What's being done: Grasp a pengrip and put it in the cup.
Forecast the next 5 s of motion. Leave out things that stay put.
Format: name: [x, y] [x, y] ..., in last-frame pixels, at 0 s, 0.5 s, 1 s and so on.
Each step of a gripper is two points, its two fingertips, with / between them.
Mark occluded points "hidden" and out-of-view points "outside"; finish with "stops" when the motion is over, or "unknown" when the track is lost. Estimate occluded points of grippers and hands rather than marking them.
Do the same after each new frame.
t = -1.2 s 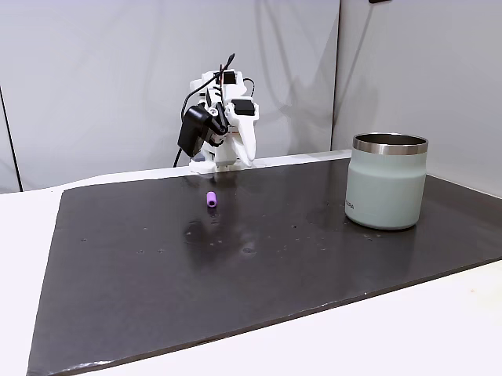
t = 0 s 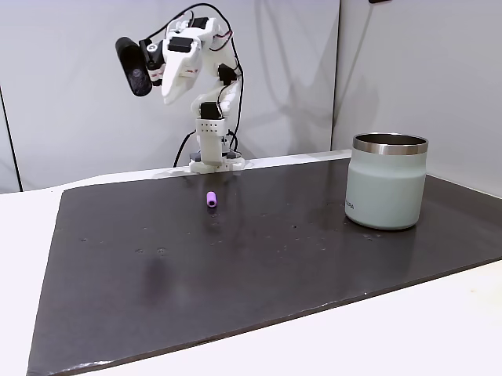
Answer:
purple pen grip: [211, 199] [211, 199] [211, 199] [211, 199] [211, 199] [211, 199] [225, 183] [264, 139] [311, 109] [350, 108] [388, 108]
white robot gripper: [166, 99]/[168, 104] [188, 123]/[191, 127] [212, 146]/[215, 149] [217, 163]/[229, 161] [204, 183]/[228, 175] [195, 204]/[222, 193] [220, 188]/[230, 182] [264, 142]/[265, 139] [314, 110]/[309, 108] [354, 109]/[347, 109] [394, 108]/[384, 109]

